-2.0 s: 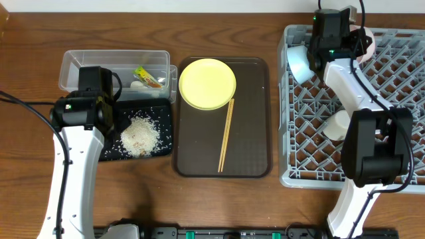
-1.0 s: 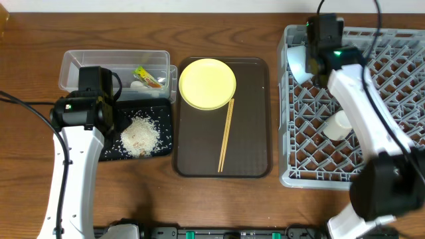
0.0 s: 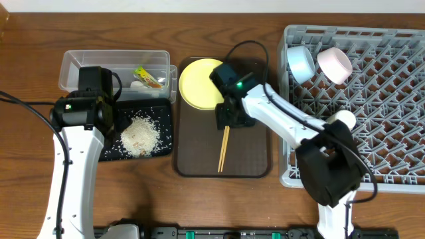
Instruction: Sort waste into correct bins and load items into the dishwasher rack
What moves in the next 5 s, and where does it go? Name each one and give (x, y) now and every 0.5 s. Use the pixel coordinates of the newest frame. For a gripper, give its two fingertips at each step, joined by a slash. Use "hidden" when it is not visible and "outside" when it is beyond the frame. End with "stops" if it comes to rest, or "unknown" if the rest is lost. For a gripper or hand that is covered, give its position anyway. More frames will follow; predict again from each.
wooden chopstick: (228, 135) (228, 135) (227, 135) (226, 135) (226, 135) (227, 135) (227, 135) (233, 135) (245, 133) (260, 128) (286, 118)
robot's right gripper: (223, 126)/(240, 125) (228, 128)/(246, 128) (229, 131)/(247, 131) (227, 125)/(245, 125) (228, 130)/(245, 130) (228, 128)/(245, 128) (226, 131)/(243, 130) (234, 135)/(244, 134) (247, 135)/(247, 135) (258, 124)/(258, 124) (296, 109)/(296, 109)

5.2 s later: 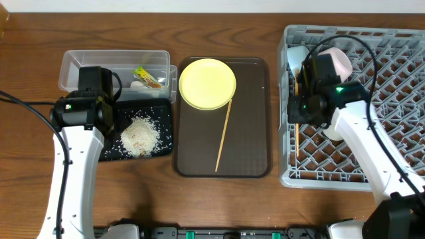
wooden chopstick: (297, 114) (296, 124) (295, 128) stops
wooden chopstick: (223, 135) (223, 135) (223, 135) (223, 135) (237, 134) (265, 127) (300, 115) (294, 124) (297, 127) stops
yellow plate: (207, 84) (207, 84) (207, 84) (207, 84) (207, 84) (207, 84) (207, 84) (207, 84) (207, 84) (207, 84) (213, 91)
robot's right gripper: (297, 114)/(297, 114) (290, 110)/(302, 110) (257, 99)/(269, 97) (224, 123)/(235, 121) (237, 132)/(239, 132) (259, 111)/(259, 111) (301, 106)/(301, 106) (290, 107)/(300, 106) (259, 72)/(273, 72) (231, 86)/(245, 85) (232, 95)/(240, 95)

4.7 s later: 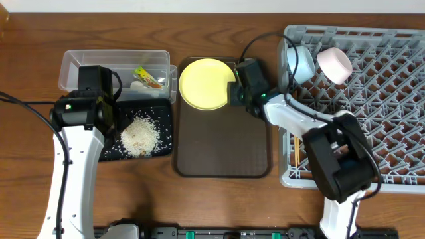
yellow plate: (207, 84) (216, 96) (240, 90) (272, 84) (298, 97) (325, 110) stops
robot's left gripper: (96, 141)/(118, 122) (96, 141)/(118, 122) (96, 141)/(118, 122) (96, 141)/(118, 122) (96, 141)/(118, 122) (96, 141)/(118, 122) (98, 134)/(127, 116) (118, 141)/(149, 132) (110, 154)/(146, 145) stops
robot's right gripper: (228, 90)/(242, 90) (242, 99)/(243, 99) (260, 91)/(260, 91) (338, 63)/(338, 63) (377, 85)/(377, 85) (342, 87)/(356, 85) (330, 91)/(360, 98) (323, 110)/(353, 117) (322, 139)/(358, 147) (320, 149)/(356, 157) (322, 149)/(359, 156)

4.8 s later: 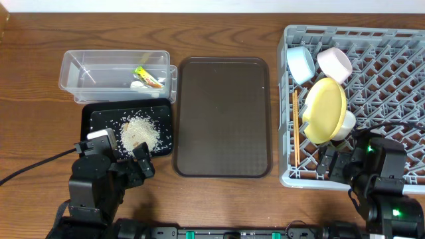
robot's left gripper: (110, 154)/(145, 145) (110, 154)/(146, 145) (110, 154)/(146, 145) (110, 154)/(146, 145) (110, 154)/(146, 145) (110, 156)/(146, 146) (111, 144)/(145, 136) (116, 137)/(150, 133) (119, 137)/(153, 135) stops
robot's right gripper: (320, 150)/(356, 159) (325, 133)/(364, 136) (320, 130)/(358, 130) (312, 136)/(348, 135) stops

